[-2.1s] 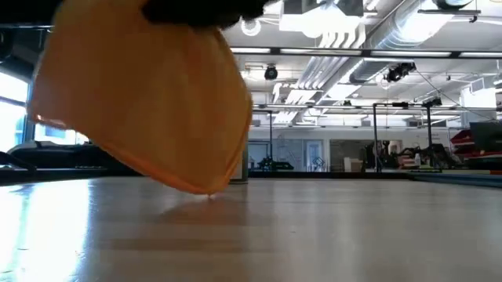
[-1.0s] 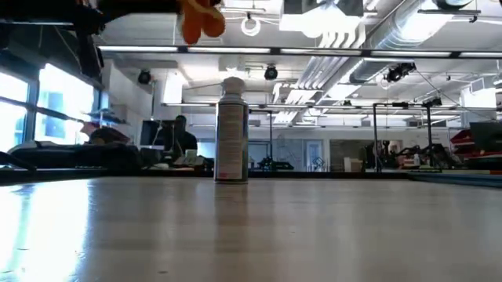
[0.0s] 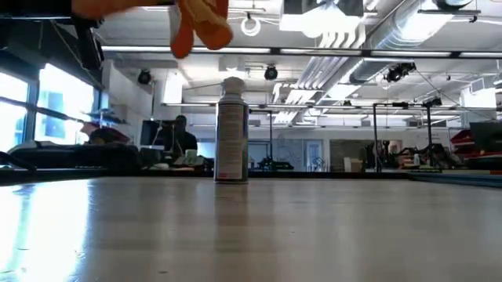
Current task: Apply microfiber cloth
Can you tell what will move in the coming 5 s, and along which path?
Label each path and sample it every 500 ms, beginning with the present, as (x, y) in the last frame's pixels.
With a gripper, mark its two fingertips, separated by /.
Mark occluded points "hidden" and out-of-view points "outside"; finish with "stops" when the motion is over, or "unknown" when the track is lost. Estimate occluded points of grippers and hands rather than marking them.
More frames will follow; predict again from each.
orange microfiber cloth: (184, 12) (193, 7) (196, 6) (196, 2) (163, 19) (169, 22) (169, 30) (170, 39) (164, 49) (155, 68) (243, 95)
black smartphone: hidden hidden hidden hidden hidden (129, 6) (129, 8) (129, 10) (128, 16) (124, 34) (136, 41)
left gripper: outside outside outside outside outside (133, 2)/(129, 14) (136, 4)/(132, 17) (139, 6)/(135, 20) (139, 10)/(135, 24) (131, 19)/(127, 31) (141, 14)/(134, 23)
right gripper: outside outside outside outside outside outside outside outside outside (159, 8)/(170, 13) (228, 33)/(236, 38)

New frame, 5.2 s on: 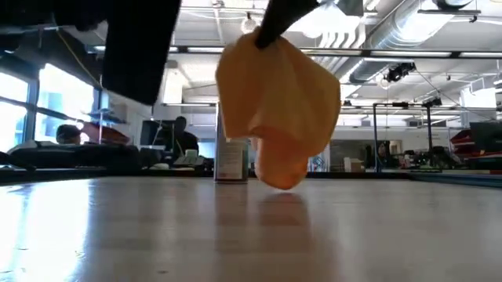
orange microfiber cloth: (278, 106) (283, 118) (263, 131) (257, 138) (256, 133) (258, 138) (226, 149) (178, 168) (163, 188) (210, 190) (114, 196)
black smartphone: (141, 43) (154, 99) (147, 147) (140, 151) (145, 169) (135, 191) (133, 195) (133, 195) hidden (129, 195) (132, 195)
left gripper: (145, 12)/(137, 20) (177, 77)/(169, 83) (192, 134)/(186, 142) (192, 141)/(181, 150) (206, 181)/(184, 183) (159, 155)/(130, 163) (130, 141)/(109, 151) (114, 162)/(95, 170) (106, 176)/(88, 180) (106, 179)/(90, 184) (106, 179)/(90, 184)
right gripper: (256, 44)/(262, 48) (256, 57)/(263, 61) (239, 73)/(246, 77) (231, 77)/(239, 82) (227, 67)/(236, 72) (223, 69)/(232, 74) (169, 90)/(178, 96) (103, 133)/(113, 140) (114, 171)/(125, 179) (137, 129)/(151, 136) (22, 182)/(35, 188)

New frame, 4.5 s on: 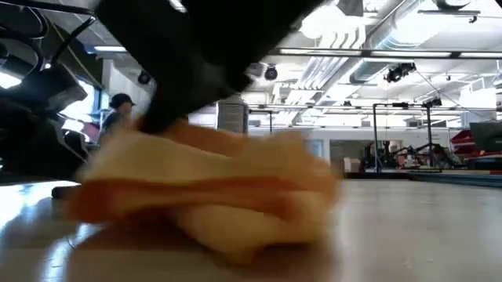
orange microfiber cloth: (210, 190) (114, 196) (116, 190) (119, 184) (212, 198) (261, 206) (207, 195) (198, 200) (204, 204) (132, 198) (148, 228)
black smartphone: (129, 195) (132, 195) (132, 195) (133, 195) (138, 194) (141, 193) hidden hidden (141, 193) hidden hidden
left gripper: (106, 179)/(90, 184) (106, 179)/(90, 184) (107, 178)/(92, 184) (108, 177)/(94, 183) (113, 175)/(101, 184) (117, 175)/(108, 184) (120, 176)/(111, 184) (123, 177)/(114, 184) stops
right gripper: (137, 129)/(151, 136) (22, 182)/(35, 188) (42, 175)/(55, 180) (63, 167)/(74, 172) (170, 160)/(184, 163) (217, 160)/(232, 163) (143, 174)/(157, 174) (109, 184)/(125, 183) (121, 172)/(137, 173) (55, 171)/(71, 171) (32, 181)/(55, 179)

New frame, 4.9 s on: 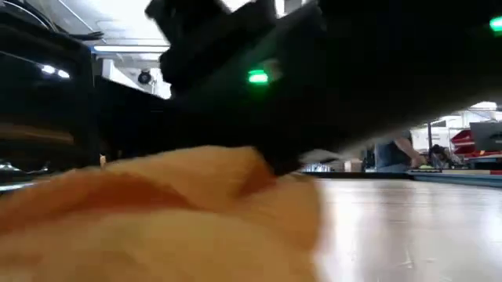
orange microfiber cloth: (149, 229) (145, 224) (142, 219) (146, 202) (181, 189) (206, 172) (223, 163) (236, 161) (247, 165) (279, 143) (274, 134)
black smartphone: hidden hidden hidden hidden hidden (137, 193) (137, 193) (139, 193) (147, 193) (150, 192) (176, 190)
left gripper: (124, 177)/(115, 185) (124, 177)/(115, 185) (124, 177)/(115, 185) (124, 177)/(115, 185) (125, 177)/(116, 184) (138, 157)/(129, 167) (101, 161)/(92, 168) (71, 172)/(62, 177) (109, 181)/(101, 186) (114, 175)/(105, 181) (148, 174)/(141, 181)
right gripper: (31, 180)/(55, 179) (33, 182)/(57, 181) (35, 184)/(58, 184) (60, 178)/(78, 177) (111, 179)/(124, 178) (169, 124)/(180, 128) (199, 110)/(208, 114) (216, 119)/(224, 123) (220, 142)/(227, 148) (254, 87)/(261, 91) (249, 77)/(255, 81)

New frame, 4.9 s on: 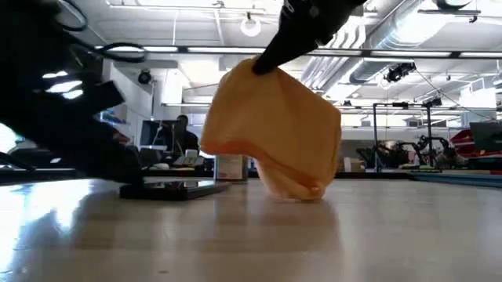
orange microfiber cloth: (276, 130) (263, 150) (254, 169) (251, 172) (254, 172) (236, 174) (248, 173) (224, 174) (271, 171) (221, 172) (225, 173)
black smartphone: (175, 190) (179, 190) (189, 189) (188, 188) (184, 188) (182, 188) (180, 188) stops
left gripper: (144, 180)/(136, 186) (162, 150)/(158, 162) (183, 161)/(178, 175) (181, 175)/(176, 191) (174, 175)/(168, 191) (171, 178)/(165, 192) (170, 177)/(165, 193) (170, 180)/(164, 193) (171, 176)/(166, 193) (170, 181)/(164, 193) (169, 181)/(163, 193)
right gripper: (253, 70)/(259, 74) (232, 103)/(239, 108) (196, 153)/(204, 157) (195, 167)/(204, 172) (201, 159)/(209, 163) (178, 169)/(186, 172) (198, 165)/(207, 170) (171, 172)/(180, 176) (215, 166)/(221, 174) (168, 169)/(177, 175) (170, 169)/(179, 175)

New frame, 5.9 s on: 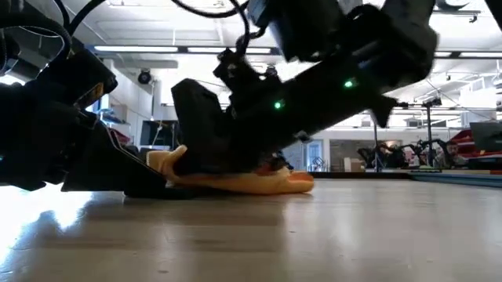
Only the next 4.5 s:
orange microfiber cloth: (231, 175) (281, 174) (245, 174) (235, 168) (253, 159) (334, 149) (322, 147) (310, 145) (299, 144) (291, 143)
left gripper: (166, 180)/(161, 193) (169, 182)/(164, 194) (169, 183)/(164, 194) (165, 172)/(160, 184) (156, 136)/(154, 149) (132, 27)/(138, 49) (143, 31)/(146, 44) (152, 36)/(153, 41) (154, 43)/(155, 48) (155, 49)/(156, 53)
right gripper: (173, 168)/(181, 175) (220, 172)/(229, 179) (187, 167)/(195, 175) (187, 151)/(195, 157) (216, 130)/(224, 135) (300, 113)/(306, 116) (301, 110)/(305, 114) (300, 106)/(303, 110) (291, 97)/(295, 101) (285, 89)/(288, 94)

